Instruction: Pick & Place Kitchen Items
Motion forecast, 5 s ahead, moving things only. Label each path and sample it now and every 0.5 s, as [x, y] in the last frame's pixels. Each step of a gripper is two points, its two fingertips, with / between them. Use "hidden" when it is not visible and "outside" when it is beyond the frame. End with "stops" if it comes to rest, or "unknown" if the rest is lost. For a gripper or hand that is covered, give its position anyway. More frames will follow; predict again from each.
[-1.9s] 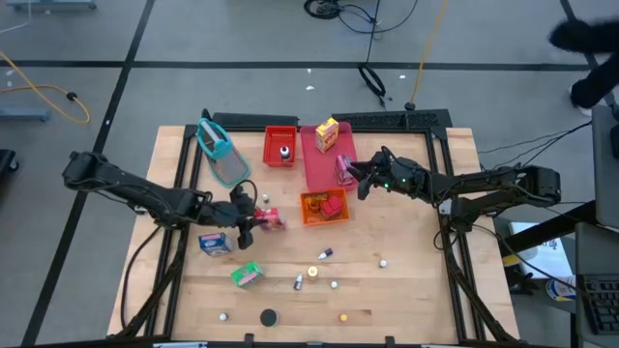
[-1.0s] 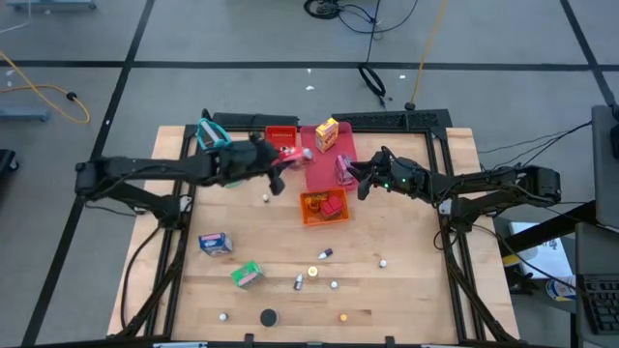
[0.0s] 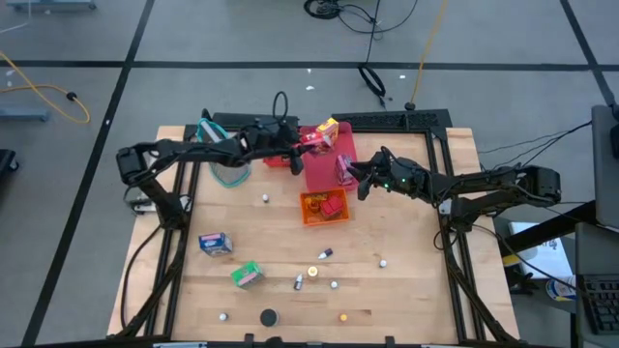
pink and red carton: [315, 141] [313, 137] [313, 141] [315, 146] [324, 145] [332, 143] stops
robot's left gripper: [311, 140]/[314, 145] [307, 134]/[310, 139] [307, 138]/[310, 144] [304, 133]/[310, 145] [303, 132]/[310, 145] [297, 139]/[303, 152] [294, 166]/[297, 180] [298, 179]/[300, 194] stops
robot's right gripper: [347, 167]/[350, 164] [347, 167]/[350, 164] [347, 168]/[351, 164] [348, 168]/[351, 164] [348, 170]/[350, 166] [355, 197]/[356, 191] [369, 236]/[369, 230] [380, 256]/[379, 251] [383, 264]/[381, 258] stops

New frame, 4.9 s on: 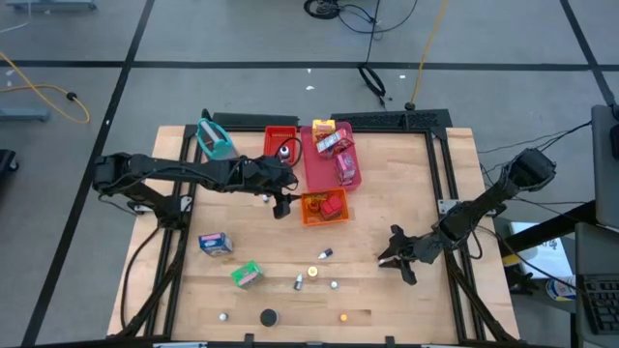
small white-capped bottle: [382, 262] [373, 244] [363, 227] [354, 209] [343, 197] [332, 191] [330, 192] [330, 193] [328, 188] [295, 146] [279, 133]
robot's left gripper: [298, 181]/[301, 196] [299, 181]/[302, 196] [310, 183]/[312, 198] [314, 185]/[315, 201] [319, 185]/[321, 201] [328, 186]/[330, 202] [330, 193]/[331, 204] [331, 196]/[331, 199] [328, 186]/[329, 189] [294, 146]/[296, 148] [278, 132]/[280, 134]
robot's right gripper: [379, 266]/[378, 260] [374, 263]/[373, 260] [363, 234]/[363, 231] [350, 210]/[350, 206] [339, 195]/[339, 191] [328, 193]/[328, 189] [327, 193]/[327, 189] [327, 193]/[327, 190] [327, 192]/[328, 184] [328, 197]/[329, 190] [328, 207]/[328, 200]

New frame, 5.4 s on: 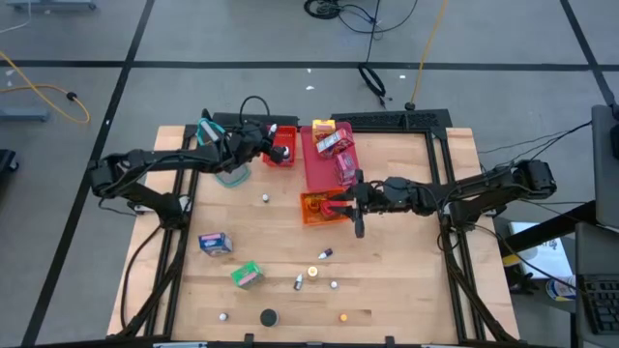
small white-capped bottle: [273, 130] [272, 142] [274, 148] [276, 155] stops
robot's left gripper: [272, 133]/[275, 135] [269, 132]/[278, 138] [275, 168]/[280, 178] [273, 181]/[278, 193] [269, 190]/[275, 200] [266, 192]/[272, 201] [271, 195]/[271, 196] [271, 194]/[271, 194] [275, 193]/[275, 193] [283, 166]/[283, 166] [272, 130]/[272, 130]

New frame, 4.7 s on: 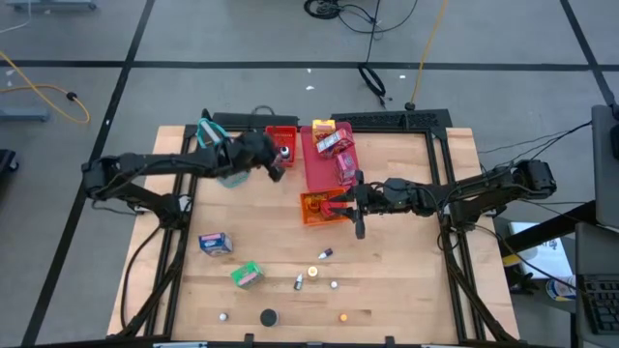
robot's left gripper: [280, 149]/[280, 149] [272, 126]/[272, 126] [276, 128]/[278, 129] [285, 140]/[290, 144] [305, 186]/[305, 193] [307, 199]/[307, 207] stops
robot's right gripper: [328, 208]/[329, 201] [328, 207]/[329, 200] [328, 208]/[329, 201] [329, 208]/[329, 201] [332, 222]/[331, 215] [335, 252]/[333, 245] [331, 256]/[329, 250] stops

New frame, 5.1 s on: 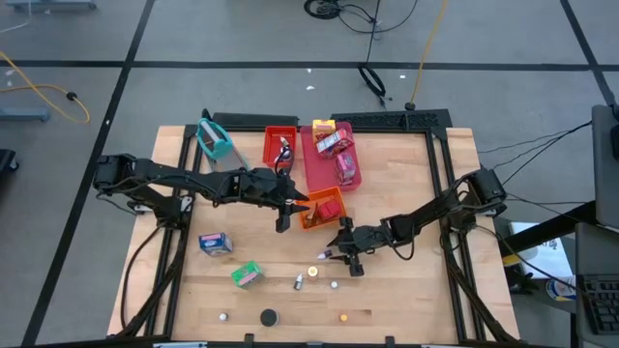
small dark bottle with white cap: [325, 255] [326, 255] [328, 251] [331, 232] [331, 210] [331, 192] stops
robot's left gripper: [309, 199]/[309, 208] [309, 199]/[309, 208] [309, 199]/[310, 208] [315, 195]/[316, 203] [320, 189]/[320, 198] [321, 187]/[321, 196] [320, 185]/[321, 193] [326, 185]/[326, 193] [329, 186]/[330, 195] [331, 190]/[331, 192] [330, 191]/[330, 193]
robot's right gripper: [329, 258]/[327, 247] [325, 260]/[324, 251] [329, 255]/[329, 251] [331, 231]/[331, 226] [331, 204]/[331, 200] [329, 194]/[330, 190] stops

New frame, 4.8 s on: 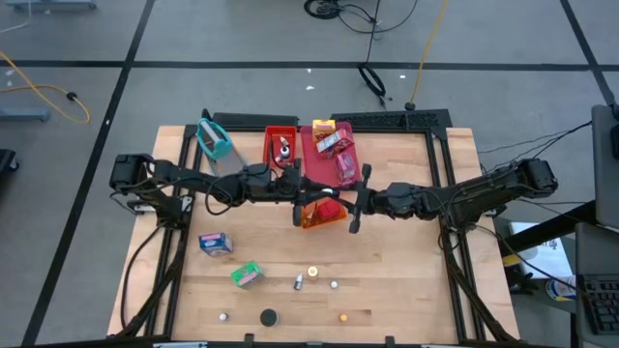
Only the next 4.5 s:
small dark bottle with white cap: [330, 192] [327, 193] [308, 167] [289, 141] hidden hidden [288, 140] stops
robot's left gripper: [330, 191]/[330, 193] [328, 191]/[328, 193] [323, 186]/[323, 188] [293, 139]/[295, 140] [275, 120]/[276, 121] [276, 121]/[278, 123] [276, 123]/[286, 130] [297, 152]/[301, 163] [297, 216]/[294, 230] [298, 243]/[293, 258]
robot's right gripper: [329, 195]/[330, 190] [329, 196]/[330, 190] [331, 194]/[335, 181] [333, 205]/[337, 191] stops

